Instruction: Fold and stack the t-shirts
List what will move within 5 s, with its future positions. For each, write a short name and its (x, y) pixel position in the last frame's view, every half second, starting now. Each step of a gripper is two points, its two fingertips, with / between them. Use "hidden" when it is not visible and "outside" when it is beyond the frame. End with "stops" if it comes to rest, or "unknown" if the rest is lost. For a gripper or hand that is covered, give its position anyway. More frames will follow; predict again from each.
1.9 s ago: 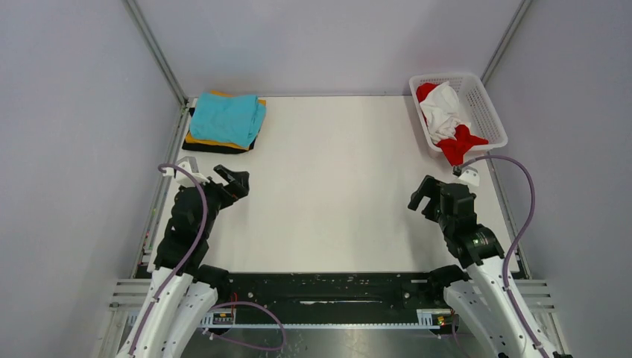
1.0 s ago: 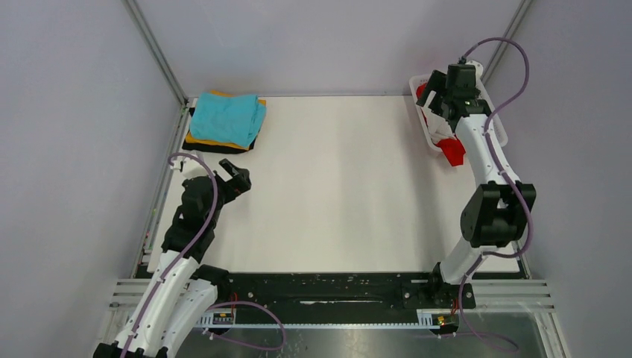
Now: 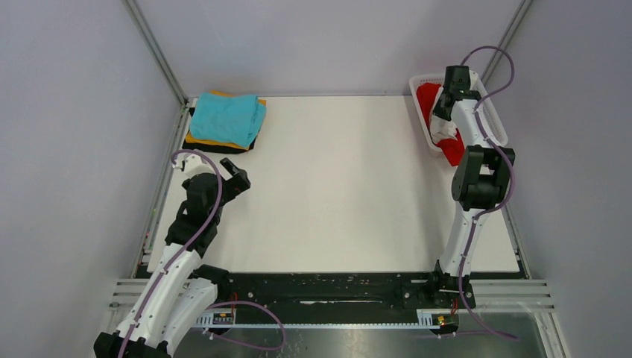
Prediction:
white t-shirt: (447, 112) (450, 104) (451, 74) (408, 77) (335, 116) (334, 188) (333, 206) (336, 204) (343, 203) (344, 200) (343, 183)
robot's left gripper: (218, 185)/(243, 171) (218, 186)/(243, 171) (218, 185)/(242, 170) (217, 186)/(242, 171) (214, 192)/(238, 176) (211, 199)/(234, 180) (241, 220)/(262, 204) (266, 259)/(289, 253) (287, 261)/(299, 259) (283, 246)/(284, 246) (263, 179)/(264, 179)
robot's right gripper: (443, 116)/(443, 116) (469, 73)/(469, 73) outside outside (331, 19)/(331, 19) (400, 120)/(403, 121) (399, 162)/(427, 170) (359, 226)/(385, 226) (348, 258)/(370, 253) (373, 239)/(373, 239) (425, 174)/(425, 174)

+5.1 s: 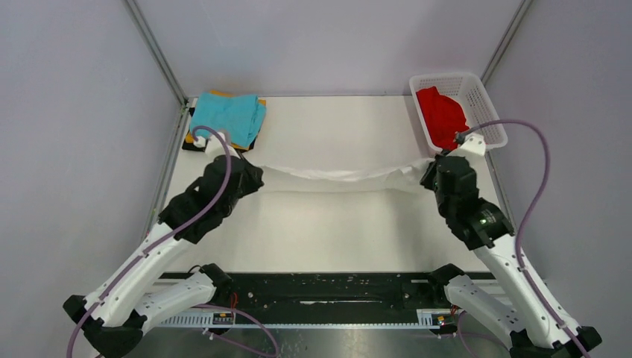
white t-shirt: (343, 180) (360, 168) (354, 201) (330, 222) (319, 219) (316, 211) (322, 211) (322, 211) (322, 209) (327, 205) (330, 201)
robot's left gripper: (260, 170)/(260, 170) (205, 115)/(205, 115) (126, 111)/(127, 111) (190, 97)/(190, 97) (230, 144)/(231, 144) (241, 125)/(243, 124) (237, 126)/(263, 116) (259, 174)/(283, 164) (266, 205)/(290, 195) (267, 208)/(291, 196) (270, 193)/(294, 180)
robot's right gripper: (431, 164)/(431, 164) (497, 120)/(497, 120) (564, 154)/(564, 154) (466, 120)/(466, 120) (396, 157)/(396, 157) (387, 131)/(388, 131) (376, 131)/(399, 120) (363, 173)/(387, 176) (370, 199)/(394, 206) (378, 183)/(401, 192) (378, 164)/(401, 172)

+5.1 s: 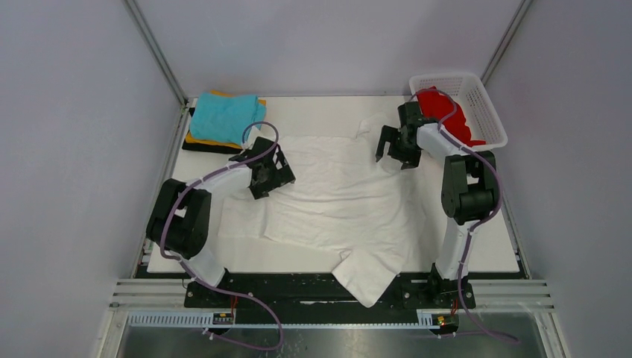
white t-shirt: (331, 201) (331, 201) (332, 201) (333, 201) (333, 201) (333, 201) (333, 201) (331, 198) (330, 187) stops
robot's left gripper: (268, 193)/(292, 181) (227, 222)/(248, 201) (221, 246)/(233, 231) (224, 233)/(232, 223) (223, 230)/(231, 220) (224, 229)/(230, 221) (228, 227)/(228, 226) (229, 230)/(229, 229) (235, 225)/(236, 224) stops
robot's right gripper: (378, 160)/(402, 167) (390, 165)/(416, 173) (391, 167)/(416, 175) (391, 165)/(417, 174) (392, 165)/(417, 173) (392, 165)/(418, 173) (384, 180)/(410, 185) (369, 229)/(396, 229) (371, 195)/(396, 202) (369, 201)/(396, 201) (371, 270)/(392, 263)

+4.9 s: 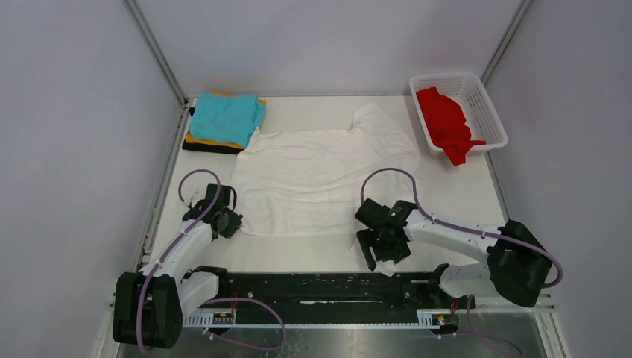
white t-shirt: (330, 185) (330, 187) (330, 199) (331, 198) (331, 187) (331, 181) (331, 179) (331, 178) stops
robot's left gripper: (237, 226)/(238, 226) (236, 230)/(236, 229) (238, 245)/(239, 245) (240, 234)/(240, 233) (242, 206)/(243, 205) (242, 192)/(243, 192) (242, 191)/(244, 188) (231, 192)/(250, 170) (231, 205)/(251, 185) (232, 204)/(253, 184) (248, 198)/(267, 179)
robot's right gripper: (372, 268)/(394, 262) (384, 268)/(384, 268) (399, 285)/(399, 285) (394, 262)/(394, 262) (394, 217)/(394, 217) (393, 195)/(394, 195) (389, 175)/(394, 174) (378, 180)/(404, 178) (357, 189)/(380, 195) (344, 154)/(365, 164) (357, 182)/(381, 190)

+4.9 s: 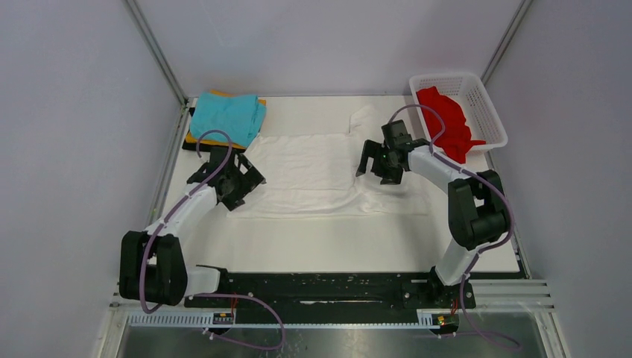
white t-shirt: (331, 173) (331, 179) (330, 202) (332, 216) stops
robot's left gripper: (244, 201)/(264, 182) (253, 202)/(272, 184) (252, 234)/(272, 216) (248, 246)/(268, 226) (245, 250)/(265, 229) (228, 211)/(250, 190) (232, 174)/(249, 163) (239, 177)/(246, 173) (244, 175)/(245, 174) stops
robot's right gripper: (357, 174)/(380, 182) (358, 191)/(381, 199) (366, 223)/(390, 230) (370, 243)/(395, 250) (372, 237)/(398, 242) (372, 204)/(398, 207) (373, 197)/(399, 200) (376, 195)/(403, 198) (380, 165)/(405, 172) (371, 141)/(392, 150) (368, 130)/(389, 139)

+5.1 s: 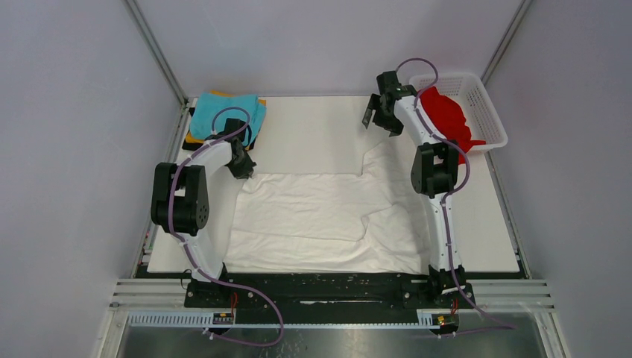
white t-shirt: (331, 220) (331, 220) (331, 220) (331, 220) (331, 222) (331, 229) (329, 236) stops
robot's left gripper: (248, 176)/(249, 176) (249, 176)/(250, 176) (249, 173)/(249, 172) (248, 171)/(249, 171) (246, 178)/(247, 178) (239, 195)/(240, 195) (230, 204)/(231, 204) (229, 216)/(230, 214) (216, 219)/(237, 198) (234, 212)/(254, 192) (241, 213)/(262, 194)
robot's right gripper: (368, 128)/(390, 135) (371, 137)/(390, 143) (382, 149)/(390, 151) (385, 150)/(385, 150) (391, 152)/(391, 152) (402, 191)/(402, 191) (411, 212)/(411, 212) (407, 240)/(410, 241) (391, 240)/(420, 244) (363, 234)/(388, 233) (355, 247)/(380, 250)

